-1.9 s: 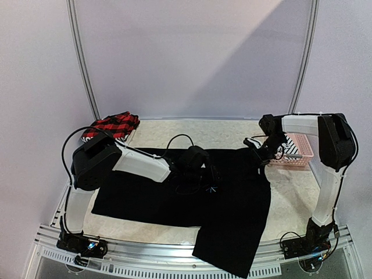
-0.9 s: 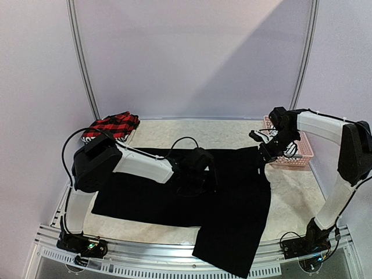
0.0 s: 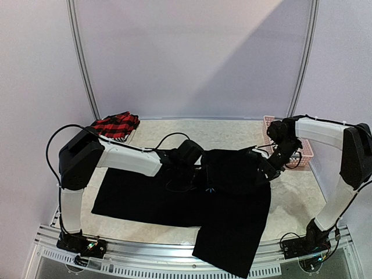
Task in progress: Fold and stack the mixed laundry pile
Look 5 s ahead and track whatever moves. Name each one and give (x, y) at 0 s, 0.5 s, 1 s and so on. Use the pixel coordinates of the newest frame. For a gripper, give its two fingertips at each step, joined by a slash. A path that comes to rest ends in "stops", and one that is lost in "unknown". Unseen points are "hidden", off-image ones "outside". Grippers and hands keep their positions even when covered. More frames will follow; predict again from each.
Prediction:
black T-shirt: (195, 196) (195, 196) (195, 196) (195, 196) (195, 197) (195, 197) (195, 197) (202, 192) stops
robot's left gripper: (214, 185)/(214, 185) (176, 160)/(185, 159) (129, 152)/(139, 153) (124, 169)/(133, 170) (117, 177)/(126, 176) (105, 149)/(115, 147) (108, 158)/(117, 157) (111, 159)/(120, 157) (109, 129)/(121, 127) (114, 152)/(125, 155) (105, 147)/(116, 150)
robot's right gripper: (256, 185)/(258, 185) (259, 154)/(264, 152) (249, 151)/(255, 147) (253, 153)/(258, 150) (253, 154)/(259, 151) (251, 141)/(258, 137) (250, 153)/(255, 149) (255, 147)/(258, 145) (248, 141)/(255, 136) (257, 217)/(255, 208) (263, 254)/(256, 248)

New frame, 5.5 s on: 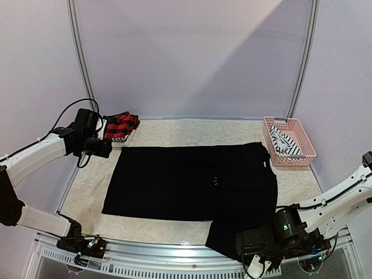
black T-shirt: (203, 190) (202, 188) (200, 186) (199, 185) (199, 185) (198, 182) (196, 176) (196, 171) (199, 168) stops
robot's left gripper: (100, 147)/(111, 149) (100, 150)/(112, 151) (102, 190)/(112, 186) (99, 214)/(109, 211) (101, 211)/(106, 210) (105, 184)/(105, 184) (106, 179)/(106, 179) (111, 171)/(111, 171) (116, 166)/(116, 166) (120, 165)/(121, 165) (116, 161)/(117, 161)
robot's right gripper: (262, 269)/(252, 264) (250, 252)/(250, 251) (247, 221)/(246, 220) (246, 217)/(245, 216) (246, 216)/(246, 216) (253, 188)/(252, 187) (263, 160)/(263, 159) (269, 142)/(269, 141) (269, 132)/(270, 132) (264, 133)/(264, 133) (257, 131)/(257, 130)

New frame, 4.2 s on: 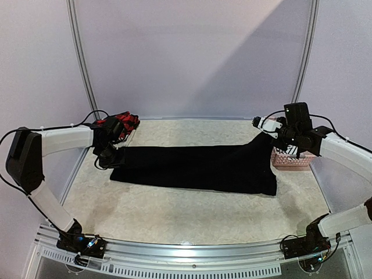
black T-shirt: (199, 167) (198, 167) (197, 167) (196, 167) (196, 167) (195, 168) (195, 168) (195, 168) (195, 168) (195, 171) (194, 180)
robot's left gripper: (119, 166)/(119, 166) (120, 164)/(120, 164) (114, 163)/(114, 163) (114, 165)/(114, 165) (118, 165)/(118, 165) (119, 164)/(119, 164) (109, 155)/(118, 153) (107, 180)/(119, 177) (112, 178)/(120, 176) (114, 181)/(114, 181) (107, 189)/(107, 189)
robot's right gripper: (270, 132)/(271, 131) (260, 132)/(260, 131) (255, 130)/(256, 130) (255, 131)/(255, 130) (254, 134)/(255, 134) (256, 134)/(256, 133) (259, 134)/(265, 127) (266, 170)/(270, 161) (266, 185)/(269, 175) (268, 183)/(268, 182) (276, 194)/(276, 193)

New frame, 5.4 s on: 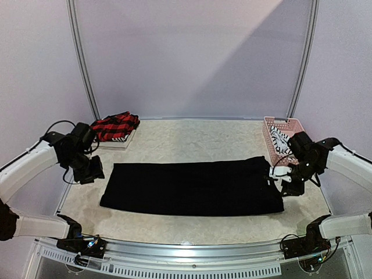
robot's left gripper: (94, 181)/(104, 177) (144, 146)/(154, 144) (179, 154)/(187, 153) (186, 155)/(194, 154) (206, 155)/(214, 154) (223, 163)/(229, 162) (227, 166)/(233, 165) (229, 167)/(234, 166) (229, 169)/(233, 169) (231, 171)/(231, 171) (226, 163)/(226, 163)
robot's right gripper: (281, 195)/(282, 184) (258, 165)/(262, 157) (239, 164)/(243, 158) (238, 169)/(239, 167) (242, 167)/(242, 166) (246, 177)/(246, 176) (253, 189)/(254, 184) (253, 182)/(254, 177) (252, 181)/(254, 177) (252, 181)/(254, 177) (257, 179)/(259, 173)

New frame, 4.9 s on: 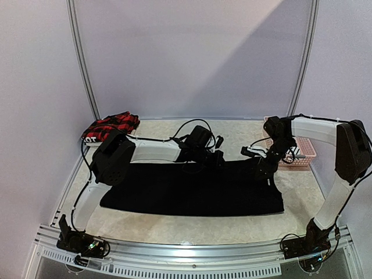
robot's left gripper: (226, 166)/(227, 166) (222, 160)/(223, 160) (215, 161)/(216, 161) (210, 163)/(210, 163) (208, 159)/(208, 159) (209, 164)/(209, 164) (196, 170)/(201, 169) (175, 160)/(185, 162) (140, 198)/(146, 207) (140, 206)/(143, 213) (146, 212)/(146, 212)
robot's right gripper: (256, 180)/(258, 174) (260, 172)/(263, 166) (257, 173)/(260, 167) (251, 166)/(251, 165) (248, 163)/(249, 161) (244, 153)/(249, 151) (243, 163)/(249, 163) (256, 171)/(261, 167) (268, 187)/(271, 181) (271, 193)/(273, 185) (267, 193)/(269, 185)

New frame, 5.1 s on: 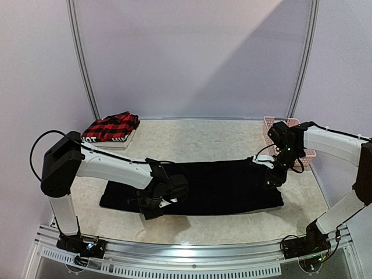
black T-shirt: (192, 187) (192, 189) (192, 190) (192, 190) (183, 189) (172, 186) (171, 184) (172, 185) (179, 187) (189, 190) (195, 190)
robot's left gripper: (147, 212)/(147, 212) (145, 207)/(147, 216) (150, 210)/(152, 219) (151, 218)/(151, 219) (151, 221)/(151, 221) (169, 216)/(171, 224) (160, 207)/(166, 218) (152, 225)/(157, 232) (173, 228)/(173, 229) (223, 223)/(224, 225) (221, 208)/(227, 218)
robot's right gripper: (264, 189)/(267, 181) (263, 187)/(266, 179) (263, 187)/(266, 180) (255, 182)/(258, 176) (244, 174)/(245, 171) (218, 146)/(219, 142) (225, 150)/(230, 142) (233, 162)/(239, 156) (226, 157)/(231, 153) (217, 146)/(222, 142) (234, 135)/(242, 130)

